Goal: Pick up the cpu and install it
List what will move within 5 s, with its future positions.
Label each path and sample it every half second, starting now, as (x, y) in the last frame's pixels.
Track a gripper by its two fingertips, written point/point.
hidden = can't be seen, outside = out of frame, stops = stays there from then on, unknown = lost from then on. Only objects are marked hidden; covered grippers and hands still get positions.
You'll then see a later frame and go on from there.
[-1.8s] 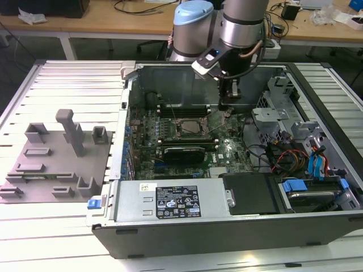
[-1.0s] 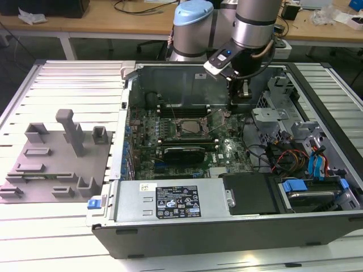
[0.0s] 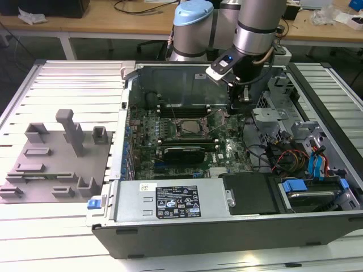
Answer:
metal CPU socket retention bracket: (215, 121) (215, 121) (215, 121) (215, 121) (214, 120) (214, 120) (213, 120) (211, 119) (208, 118) (206, 118) (205, 118)
gripper: (231, 114)/(231, 113) (230, 117)/(230, 116) (229, 118)/(229, 118) (229, 118)/(229, 118) (229, 118)/(228, 118) (226, 118)/(226, 118) (224, 118)/(224, 118) (223, 118)/(223, 118) (217, 117)/(217, 117) (211, 117)/(210, 117) (210, 117)/(210, 117)

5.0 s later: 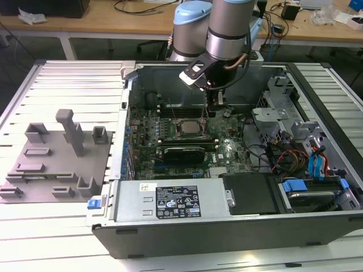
metal CPU socket retention bracket: (205, 118) (196, 124) (191, 128) stops
gripper: (210, 117)/(210, 117) (209, 117)/(209, 117) (209, 117)/(209, 117) (207, 117)/(207, 117) (203, 119)/(203, 119) (196, 120)/(196, 120) stops

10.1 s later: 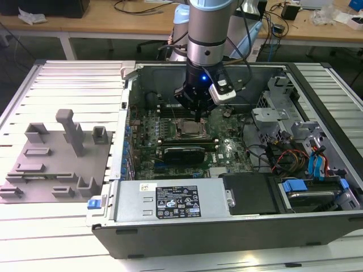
gripper: (197, 121)/(197, 121) (197, 121)/(196, 121) (196, 122)/(195, 122) (195, 123)/(194, 123) (194, 123)/(193, 123) (191, 123)/(191, 123) (189, 124)/(189, 124) (188, 124)/(187, 124) (186, 125)/(186, 125) stops

